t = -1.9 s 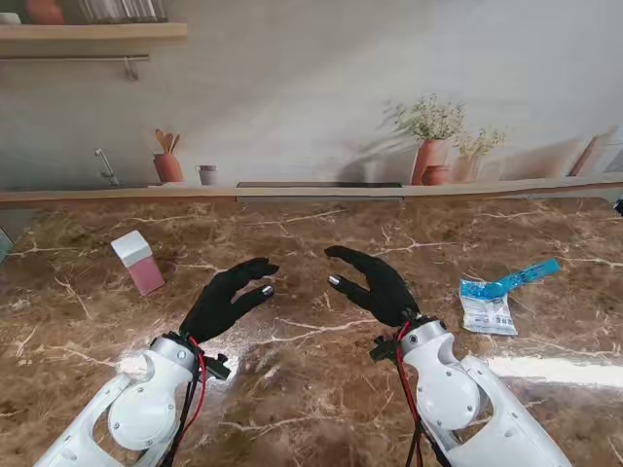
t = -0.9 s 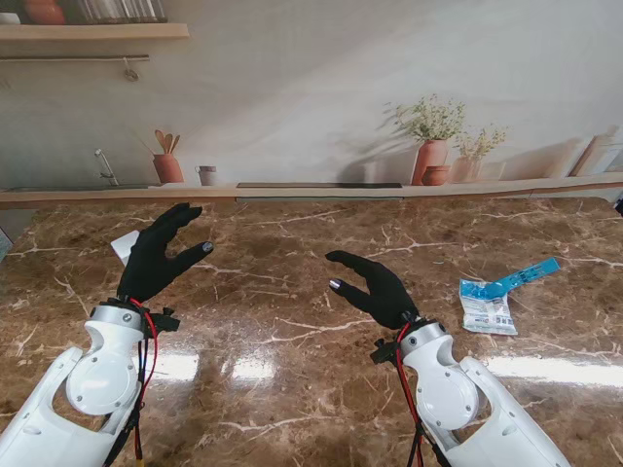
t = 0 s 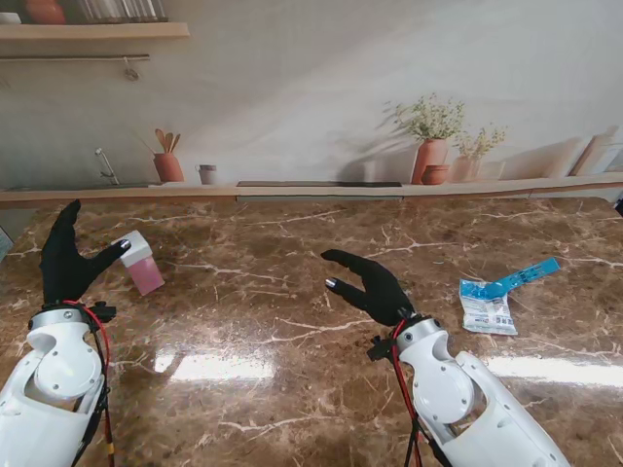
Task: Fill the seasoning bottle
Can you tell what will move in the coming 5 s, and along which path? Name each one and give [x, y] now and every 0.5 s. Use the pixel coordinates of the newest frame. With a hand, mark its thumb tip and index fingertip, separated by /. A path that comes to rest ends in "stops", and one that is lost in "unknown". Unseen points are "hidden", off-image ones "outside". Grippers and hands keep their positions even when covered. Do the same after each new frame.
pink seasoning bottle: [143, 270] [143, 270] [143, 270] [144, 270] [152, 270] [181, 265] [246, 278] [289, 303] [297, 309] [298, 310] [300, 312]
white square cap: [131, 248] [131, 248] [131, 248] [132, 248] [142, 248] [171, 241] [244, 252] [299, 274] [308, 280] [311, 282] [313, 284]
left robot hand: [128, 243]/[78, 201] [139, 269]/[94, 231] [151, 282]/[111, 250] [161, 277]/[121, 253] [170, 272]/[132, 251] [197, 268]/[159, 242] [259, 288]/[233, 247] [301, 314]/[288, 267] [308, 320]/[297, 272] [310, 322]/[298, 273] [312, 325]/[300, 274]
right robot hand: [327, 282]/[321, 255] [323, 282]/[318, 256] [318, 282]/[314, 257] [313, 282]/[309, 257] [308, 281]/[304, 257] [315, 277]/[315, 254] [322, 282]/[327, 248] [323, 302]/[327, 245] [321, 306]/[318, 243] [319, 307]/[307, 240] [317, 307]/[296, 237]

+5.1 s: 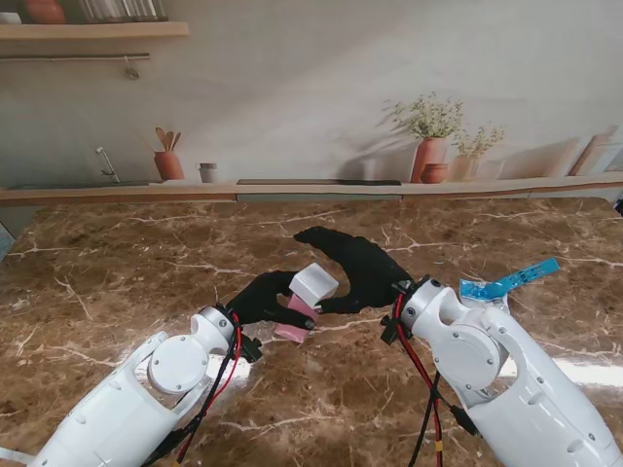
right robot hand: [316, 307]/[294, 236] [297, 302]/[305, 262] [306, 308]/[285, 241] [299, 294]/[304, 255] [301, 304]/[291, 258] [294, 294]/[302, 240] [286, 297]/[299, 262] [303, 310]/[288, 269] [308, 314]/[280, 275] [296, 293]/[304, 250] [292, 299]/[303, 258]

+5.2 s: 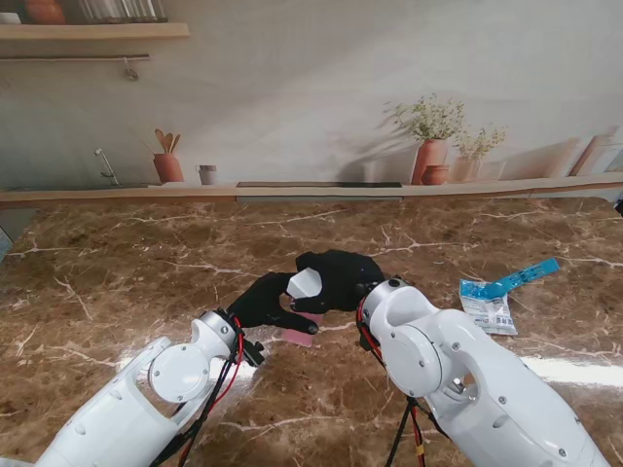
pink seasoning bottle: [304, 315] [304, 313] [305, 310] [305, 308] [305, 306] [306, 306] [311, 302] [320, 295] [326, 293] stops
white square cap: [310, 286] [325, 281] [351, 282] [379, 323] [387, 348] [389, 352] stops
left robot hand: [316, 329]/[299, 275] [316, 329]/[301, 276] [316, 327]/[303, 275] [317, 325]/[302, 272] [318, 324]/[303, 271] [318, 323]/[303, 271] [323, 318]/[306, 269] [332, 310]/[314, 265] [339, 307]/[320, 263] stops
right robot hand: [292, 305]/[299, 266] [315, 303]/[312, 262] [344, 305]/[340, 263] [373, 343]/[367, 304] [381, 366]/[373, 330] [376, 369]/[373, 325] [370, 359]/[379, 305] [365, 345]/[382, 288] [361, 340]/[380, 283] stops

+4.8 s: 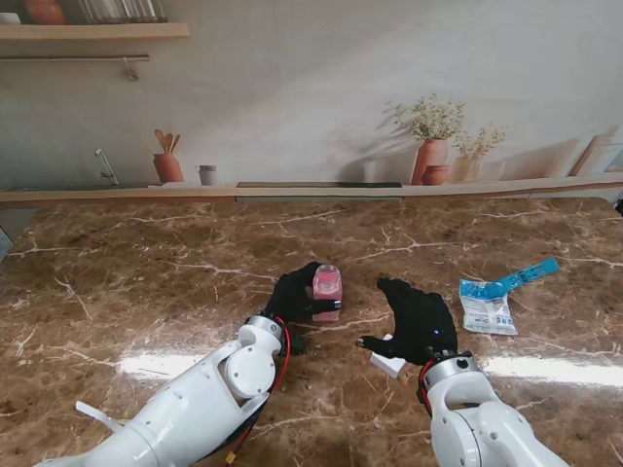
white and blue seasoning bag: [487, 307] [487, 307] [487, 307] [487, 307] [487, 307] [487, 307] [487, 307] [487, 308] [486, 308] [472, 294] [454, 277]
blue plastic clip: [521, 277] [521, 277] [521, 277] [521, 277] [521, 277] [521, 277] [521, 277] [521, 285] [519, 294] [510, 292] [497, 286]
left robot hand: [340, 305]/[320, 264] [338, 305]/[325, 264] [320, 302]/[316, 250] [300, 304]/[296, 255] [295, 304]/[293, 254] [293, 303]/[290, 253] [292, 302]/[287, 252] [292, 302]/[288, 253] [293, 302]/[289, 253] [294, 302]/[291, 252] [296, 302]/[295, 252]
right robot hand: [357, 341]/[378, 283] [357, 341]/[378, 283] [361, 332]/[378, 275] [386, 318]/[407, 266] [448, 299]/[471, 257] [494, 297]/[494, 256] [494, 297]/[487, 261] [493, 304]/[482, 273] [492, 300]/[480, 277] [481, 287]/[472, 267] [465, 271]/[459, 254]

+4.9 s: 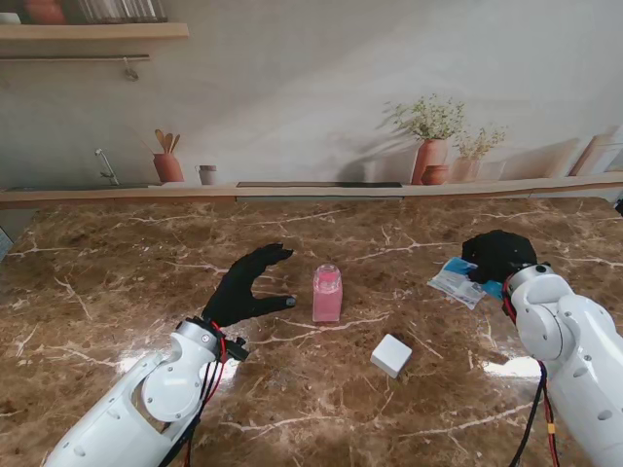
white and blue seasoning bag: [461, 282] [415, 253] [348, 261] [318, 275] [313, 275] [308, 275] [306, 275] stops
blue plastic clip: [502, 290] [469, 266] [419, 269] [388, 273] [380, 270] [373, 267] [372, 271] [370, 271] [370, 267] [373, 268] [380, 263]
left robot hand: [294, 302]/[293, 252] [305, 306]/[305, 253] [320, 312]/[319, 250] [330, 312]/[314, 261] [324, 302]/[306, 267] [319, 296]/[302, 262] [314, 295]/[299, 261] [311, 293]/[295, 259] [310, 293]/[294, 258] stops
right robot hand: [472, 276]/[465, 259] [429, 244]/[423, 229] [366, 251]/[358, 236] [332, 265]/[325, 250] [324, 265]/[314, 250] [327, 272]/[316, 242] [348, 314]/[351, 227] [367, 317]/[375, 236] [385, 294]/[379, 238] [388, 296]/[385, 244] [392, 289]/[392, 241]

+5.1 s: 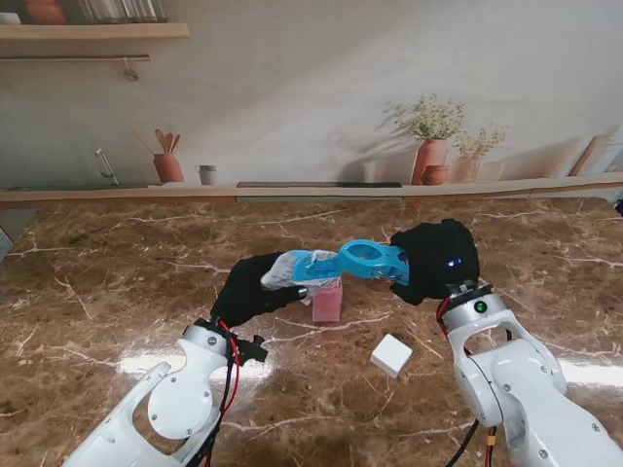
white and blue seasoning bag: [302, 273] [300, 270] [298, 269] [297, 269] [299, 270] [307, 272] [315, 273] [316, 272] [307, 267] [300, 257] [294, 248]
blue plastic clip: [381, 262] [424, 270] [435, 289] [434, 303] stops
left robot hand: [306, 292]/[291, 257] [300, 289]/[285, 254] [296, 288]/[281, 253] [295, 288]/[280, 253] [298, 289]/[283, 254] [307, 292]/[292, 257] [314, 295]/[299, 259] [314, 297]/[300, 260] [300, 294]/[288, 259] [288, 284]/[279, 248] [278, 273]/[271, 236]
right robot hand: [392, 287]/[393, 240] [431, 296]/[437, 256] [438, 312]/[444, 275] [433, 320]/[443, 278] [413, 312]/[434, 257] [370, 275]/[407, 210] [351, 275]/[354, 241] [357, 268]/[354, 249] [370, 249]/[366, 242] [371, 269]/[374, 252] [370, 292]/[377, 269]

